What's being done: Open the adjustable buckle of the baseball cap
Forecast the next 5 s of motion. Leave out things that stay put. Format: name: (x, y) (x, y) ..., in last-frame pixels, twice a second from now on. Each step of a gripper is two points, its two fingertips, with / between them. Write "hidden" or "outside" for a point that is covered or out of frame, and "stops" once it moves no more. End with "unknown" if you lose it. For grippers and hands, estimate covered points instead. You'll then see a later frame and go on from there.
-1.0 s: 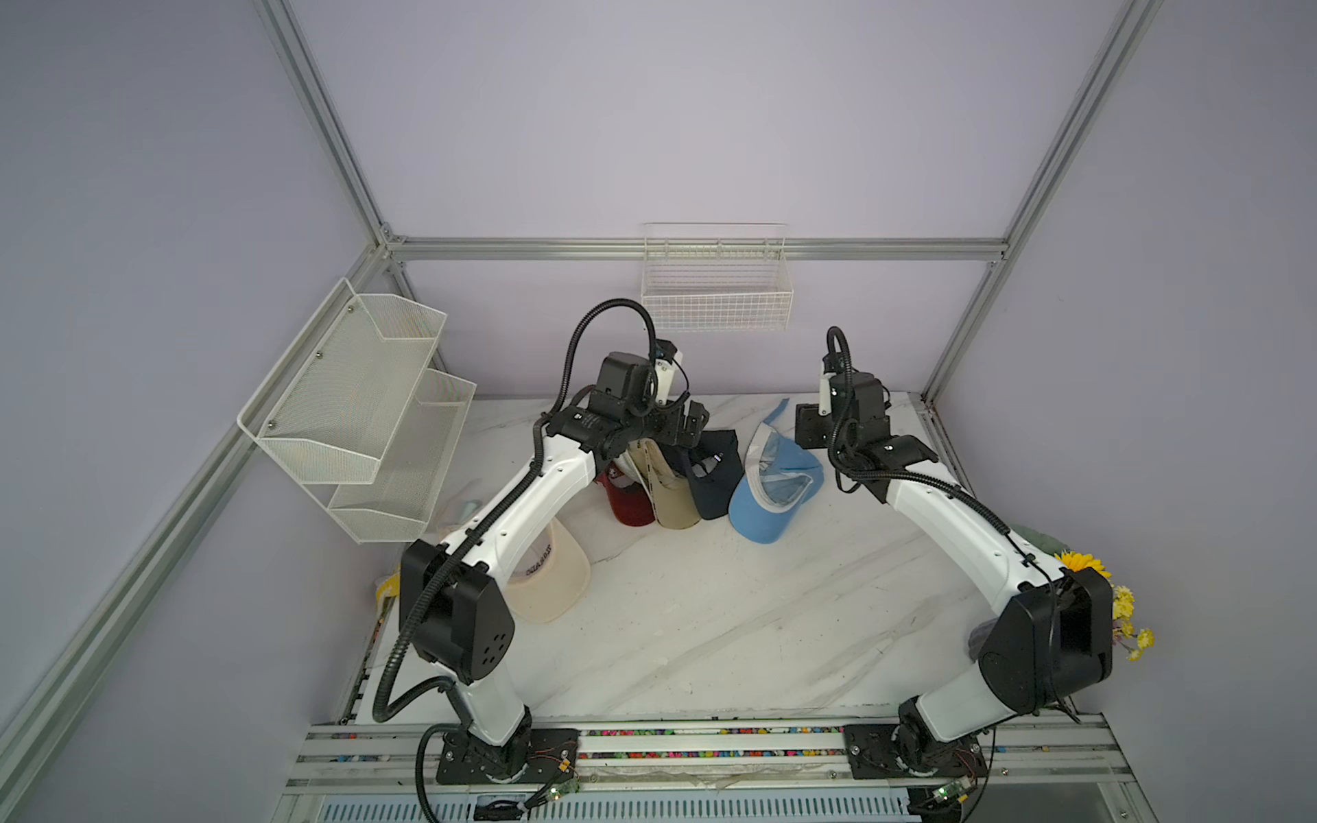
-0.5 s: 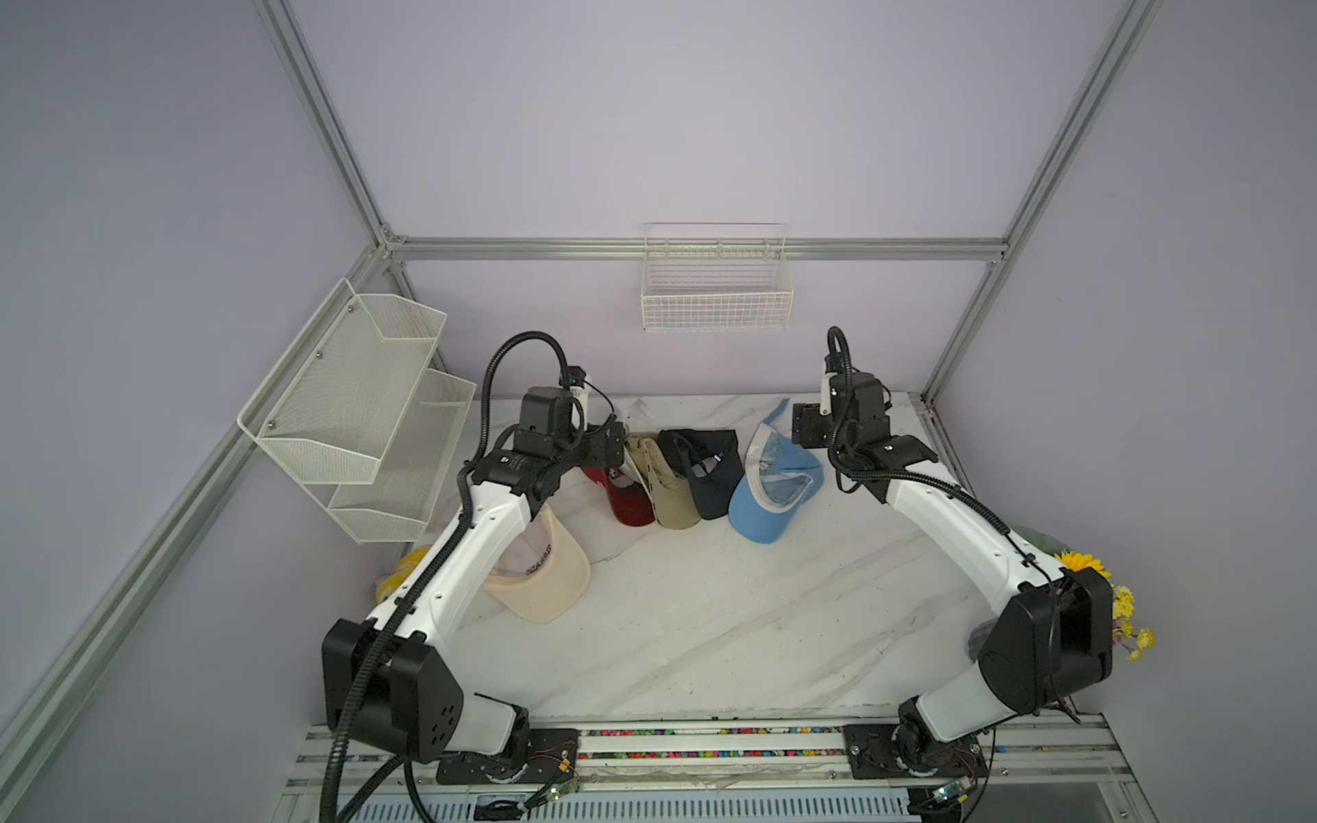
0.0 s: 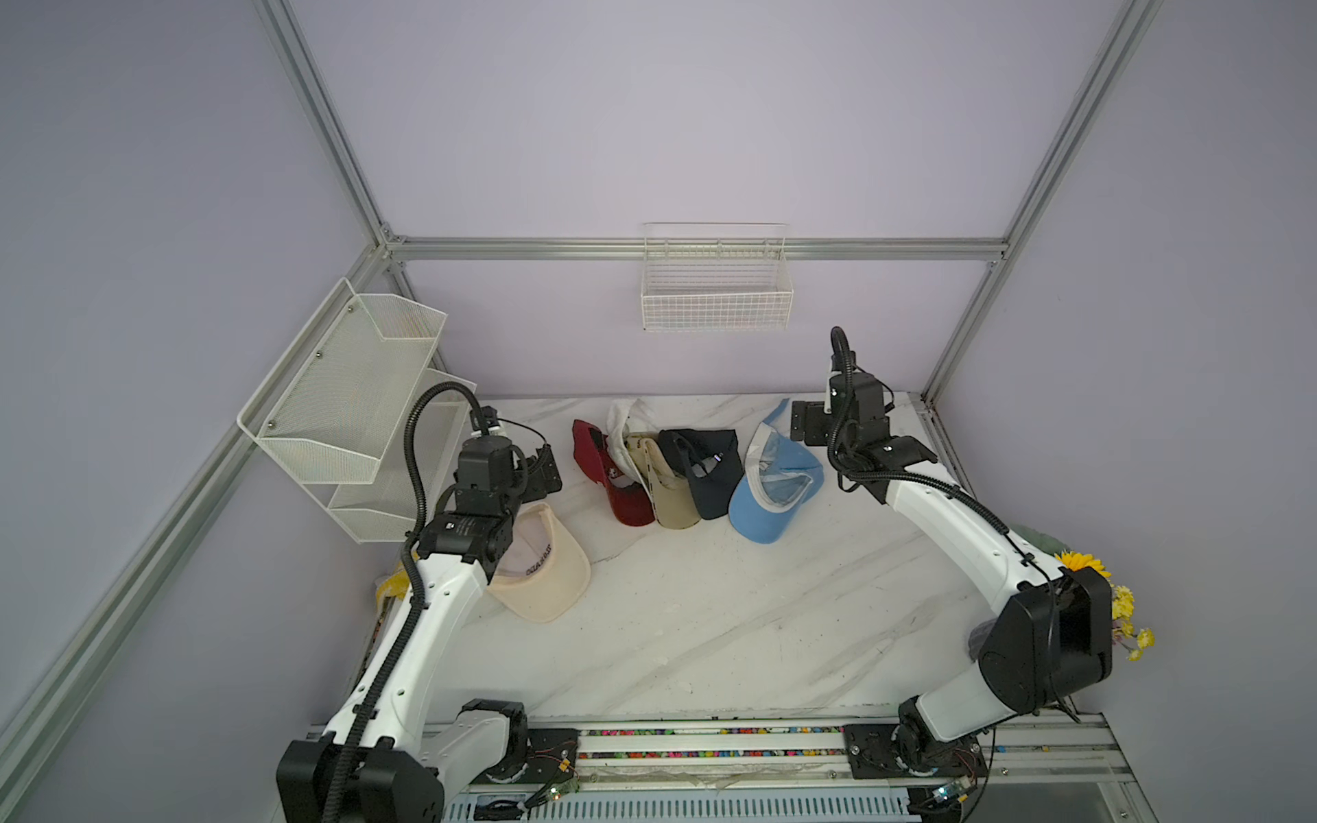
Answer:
cream baseball cap: (535, 566) (537, 565) (542, 556) (558, 519) (570, 490) stops
robot's left gripper: (490, 469)/(547, 455) (521, 540)/(569, 521) (560, 498)/(600, 481) (594, 453)/(635, 445) (539, 441)/(591, 436) (470, 528)/(524, 512) (468, 542)/(521, 527) (485, 531)/(537, 523) (492, 520)/(543, 514) stops
robot's right gripper: (801, 408)/(853, 407) (802, 411)/(854, 410) (807, 412)/(860, 412) (810, 409)/(864, 410) (819, 402)/(875, 403) (838, 464)/(891, 468) (849, 487)/(900, 492) (854, 496)/(903, 504) (841, 483)/(889, 489) (838, 474)/(884, 481) (844, 490)/(891, 499)

